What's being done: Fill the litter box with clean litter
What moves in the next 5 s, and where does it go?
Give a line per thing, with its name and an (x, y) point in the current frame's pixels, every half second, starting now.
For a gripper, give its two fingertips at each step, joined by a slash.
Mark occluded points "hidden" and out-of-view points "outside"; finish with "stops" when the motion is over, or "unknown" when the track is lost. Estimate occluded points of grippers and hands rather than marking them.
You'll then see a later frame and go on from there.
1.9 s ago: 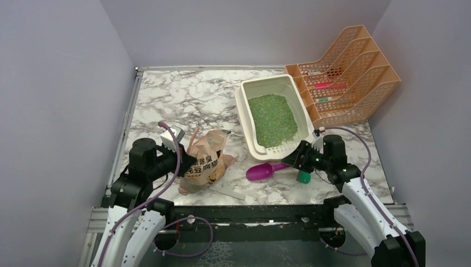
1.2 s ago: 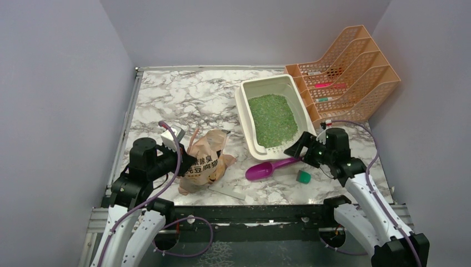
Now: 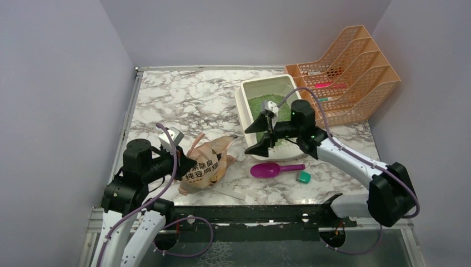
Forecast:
tan printed litter bag: (206, 164) (207, 165) (204, 167) (208, 158) (213, 151) (216, 152) (218, 154) (220, 157) stops
robot's left gripper: (197, 161)/(197, 161) (198, 163)/(198, 163) (197, 164)/(197, 164) (196, 147)/(197, 147) (201, 133)/(209, 143) (202, 141)/(209, 151) (207, 144)/(208, 146) (201, 151)/(201, 151) stops
robot's right gripper: (245, 151)/(244, 133) (224, 162)/(217, 142) (218, 153)/(218, 152) (225, 133)/(226, 133) (232, 131)/(232, 131) (233, 132)/(233, 131) (233, 131)/(233, 131) (231, 134)/(232, 134) (238, 141)/(238, 140) (236, 133)/(237, 132) (239, 134)/(239, 133)

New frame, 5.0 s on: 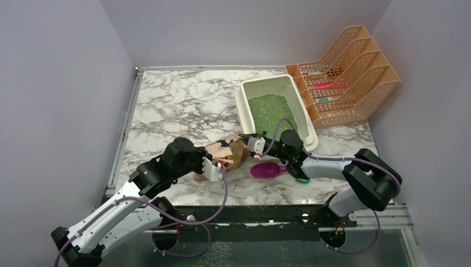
robot's left gripper: (203, 148)/(203, 148) (204, 152)/(204, 152) (205, 156)/(205, 156) (205, 159)/(205, 159) (206, 158)/(205, 162) (216, 158)/(218, 176) (222, 151)/(231, 174) (198, 138)/(219, 146) (192, 152)/(212, 148) (191, 152)/(208, 140) (187, 162)/(198, 145)
robot's right gripper: (238, 134)/(239, 133) (239, 135)/(245, 118) (226, 138)/(229, 125) (226, 147)/(227, 135) (229, 146)/(229, 143) (231, 145)/(231, 143) stops

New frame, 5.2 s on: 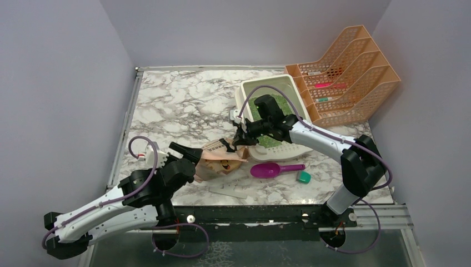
robot's left gripper: (191, 165)/(200, 149) (195, 157)/(201, 145) (198, 156)/(199, 156) (204, 156)/(204, 156) (202, 160)/(202, 160) (186, 144)/(201, 143) (200, 142)/(223, 149) (205, 144)/(221, 157) (205, 148)/(213, 163) (200, 162)/(201, 162) (197, 161)/(197, 161)
robot's right gripper: (233, 143)/(233, 141) (233, 143)/(233, 141) (233, 146)/(233, 140) (228, 145)/(227, 131) (227, 149)/(227, 149) (226, 145)/(226, 145) (227, 145)/(227, 145) (226, 144)/(226, 143) (227, 144)/(227, 143) (228, 145)/(227, 137) (236, 147)/(236, 146)

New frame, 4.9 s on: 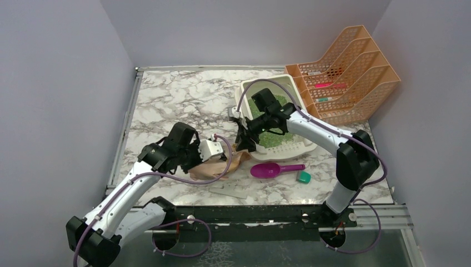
long grey bag clip: (227, 193) (227, 193) (227, 193) (227, 193) (227, 193) (227, 193) (227, 193) (227, 193) (233, 199) (238, 205) (249, 194)
robot's left gripper: (197, 161)/(197, 161) (193, 156)/(196, 162) (191, 159)/(191, 159) (189, 142)/(197, 158) (191, 129)/(205, 151) (201, 115)/(221, 130) (196, 117)/(217, 130) (196, 121)/(216, 133) (194, 123)/(214, 135) (194, 124)/(215, 134) (195, 111)/(217, 116)
robot's right gripper: (236, 149)/(236, 144) (236, 145)/(236, 144) (238, 145)/(238, 145) (240, 144)/(242, 134) (251, 160)/(252, 150) (244, 191)/(246, 181) (231, 189)/(235, 181) (229, 189)/(232, 183) (234, 195)/(234, 194) (248, 203)/(247, 202) (263, 198)/(263, 197)

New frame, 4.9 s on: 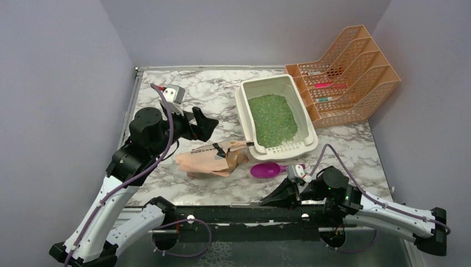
long grey bag clip: (248, 204) (255, 153) (242, 142) (241, 135) (238, 133) (234, 135) (230, 138) (230, 138) (230, 137) (233, 132) (236, 122)
robot's left gripper: (195, 114)/(217, 120) (202, 109)/(224, 113) (219, 113)/(235, 116) (221, 117)/(233, 117) (231, 114)/(233, 114) (227, 117)/(230, 117) (223, 120)/(226, 120) stops
robot's right gripper: (260, 202)/(260, 201) (267, 158)/(267, 157) (252, 146)/(252, 145) (244, 134)/(244, 133) (239, 134)/(240, 133) (231, 132)/(249, 116) (244, 117)/(261, 110) (237, 135)/(247, 127) (229, 139)/(236, 131) (229, 137)/(235, 131) (231, 133)/(232, 133)

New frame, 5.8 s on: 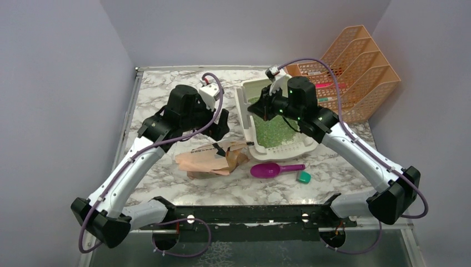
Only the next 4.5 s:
long grey bag clip: (242, 108) (240, 111) (237, 114) (234, 117) (232, 120) (229, 124) (227, 127) (224, 130) (221, 133) (220, 135)
robot's left gripper: (210, 117)/(228, 129) (206, 139)/(220, 153) (205, 141)/(218, 153) (207, 148)/(211, 155) (203, 147)/(208, 158) (199, 152)/(202, 158) (200, 154)/(200, 154) (197, 139)/(204, 155) (200, 151)/(203, 156) (200, 154)/(200, 154)
robot's right gripper: (249, 108)/(249, 107) (250, 109)/(251, 108) (243, 114)/(244, 114) (240, 118)/(240, 117) (234, 119)/(234, 119) (229, 120)/(229, 119) (223, 124)/(223, 123) (217, 126)/(217, 125) (218, 128)/(218, 127) (216, 133)/(216, 133)

